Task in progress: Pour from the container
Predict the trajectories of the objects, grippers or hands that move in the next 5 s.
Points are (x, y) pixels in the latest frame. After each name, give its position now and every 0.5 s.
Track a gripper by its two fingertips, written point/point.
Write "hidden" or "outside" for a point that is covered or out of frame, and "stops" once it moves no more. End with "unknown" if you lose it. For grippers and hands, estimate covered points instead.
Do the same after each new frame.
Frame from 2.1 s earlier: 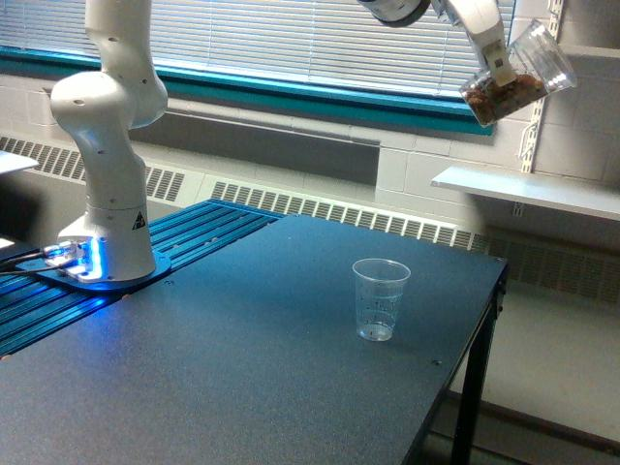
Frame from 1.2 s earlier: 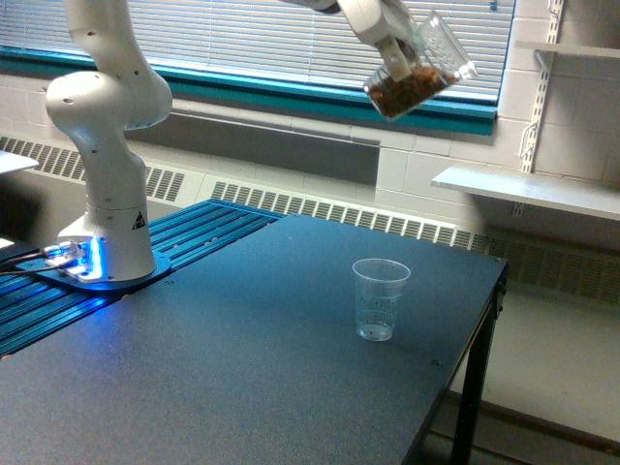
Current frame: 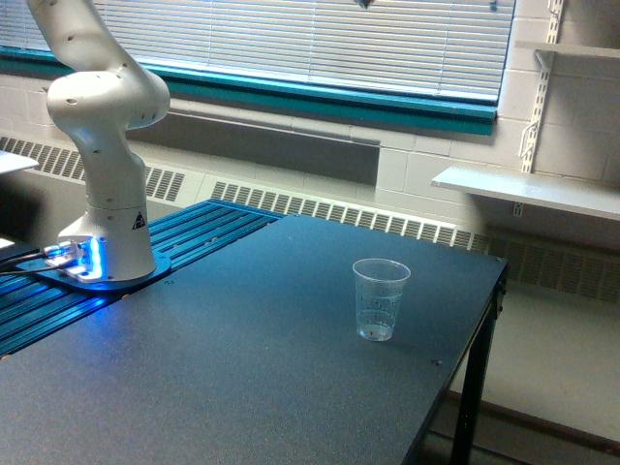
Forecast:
clear plastic container: (382, 0) (385, 2) (389, 19) (393, 65) (381, 100) (363, 130) (347, 152) (337, 170) (332, 187) (330, 201) (335, 208)
brown almonds: (372, 0) (374, 13) (378, 38) (381, 85) (369, 119) (350, 148) (335, 169) (325, 186) (320, 202) (321, 215) (325, 221)
gripper: outside outside (383, 30)/(383, 31) (388, 77)/(387, 77) (374, 109)/(374, 109) (358, 136)/(358, 136) (342, 160)/(342, 160) (334, 176)/(334, 176) (329, 192)/(330, 192) (327, 207)/(328, 206) (334, 212)/(335, 212)

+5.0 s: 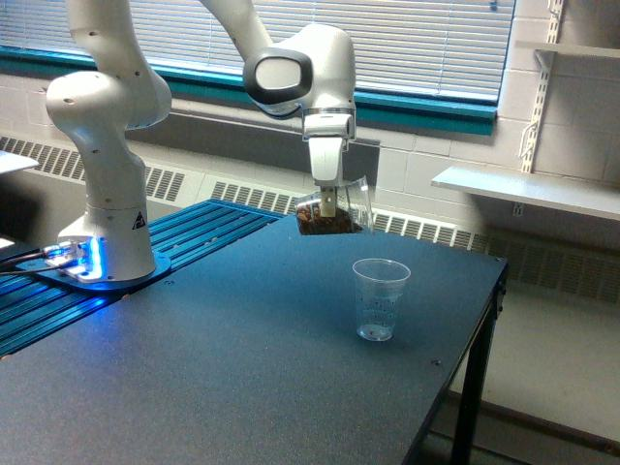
brown almonds: (325, 221) (327, 224) (333, 224) (332, 225) (335, 223) (338, 222) (344, 233) (354, 258) (368, 292) (377, 312) (379, 318)

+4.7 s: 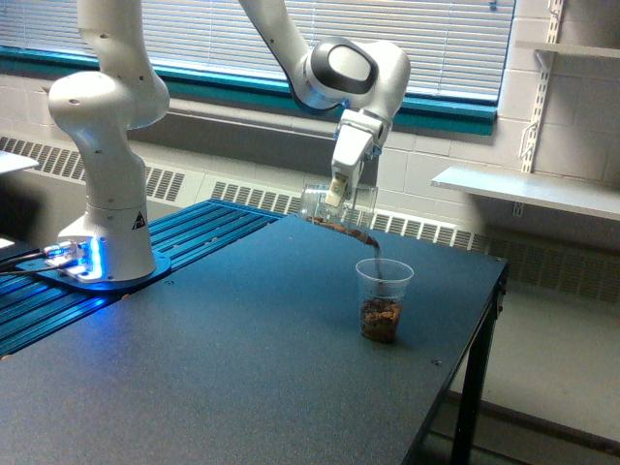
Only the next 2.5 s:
clear plastic container: (339, 209) (341, 206) (347, 202) (356, 203) stops
gripper: (336, 206)/(337, 207) (339, 204)/(339, 205) (346, 199)/(346, 201) (353, 200)/(353, 201) stops

